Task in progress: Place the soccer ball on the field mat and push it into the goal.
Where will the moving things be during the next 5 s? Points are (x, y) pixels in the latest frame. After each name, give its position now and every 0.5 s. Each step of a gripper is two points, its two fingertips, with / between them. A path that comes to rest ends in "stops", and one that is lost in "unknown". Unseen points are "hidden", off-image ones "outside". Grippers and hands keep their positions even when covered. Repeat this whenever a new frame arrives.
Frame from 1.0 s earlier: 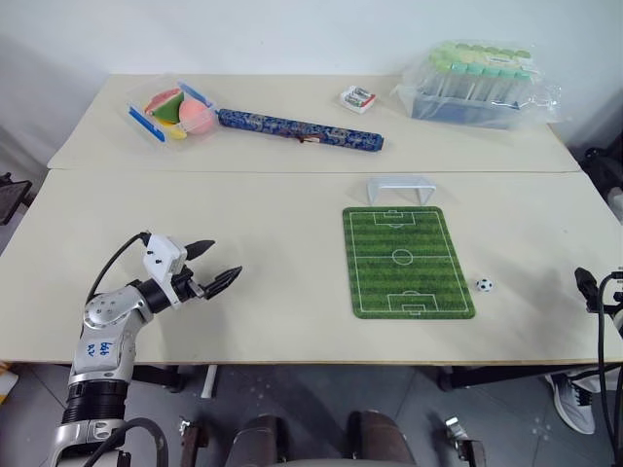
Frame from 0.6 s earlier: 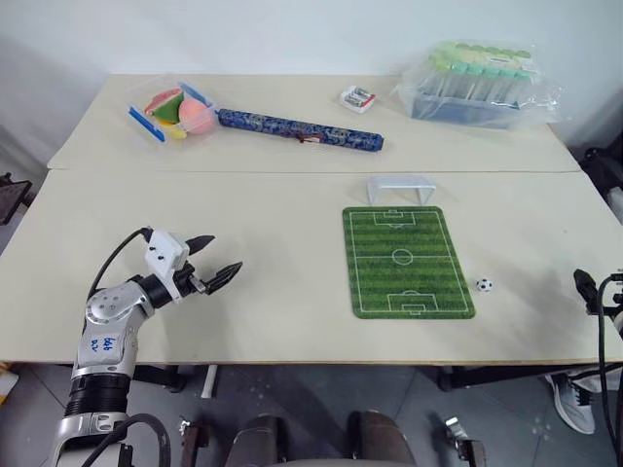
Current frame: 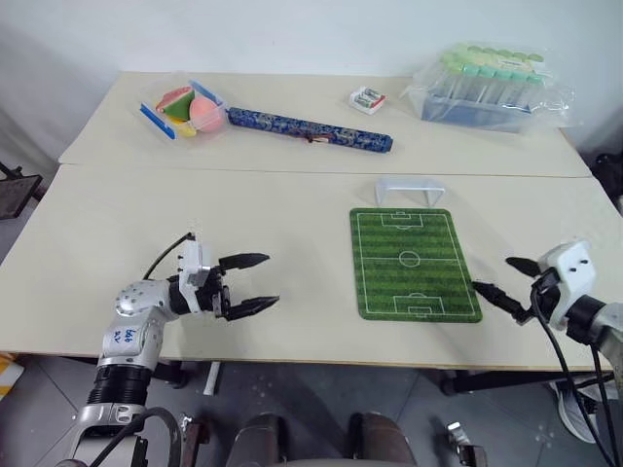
small black and white soccer ball: hidden (490, 288) (490, 288) (440, 293) (418, 297) (417, 298) (417, 300) (417, 301) (412, 274) (402, 201) (399, 190)
left gripper: (270, 257)/(279, 298) (276, 274)/(281, 319) (279, 272)/(283, 319) (272, 282)/(278, 329) (269, 286)/(276, 332) (269, 284)/(277, 331) (270, 281)/(278, 328) (272, 282)/(279, 328) (273, 270)/(281, 316) (263, 215)/(284, 253) (254, 214)/(276, 247)
right gripper: (505, 260)/(472, 283) (500, 273)/(472, 295) (486, 283)/(476, 292) (434, 287)/(430, 300) (411, 290)/(409, 307) (409, 288)/(407, 309) (409, 285)/(408, 309) (409, 305)/(407, 313) (407, 280)/(405, 284) (428, 198)/(427, 202) (485, 223)/(468, 249)

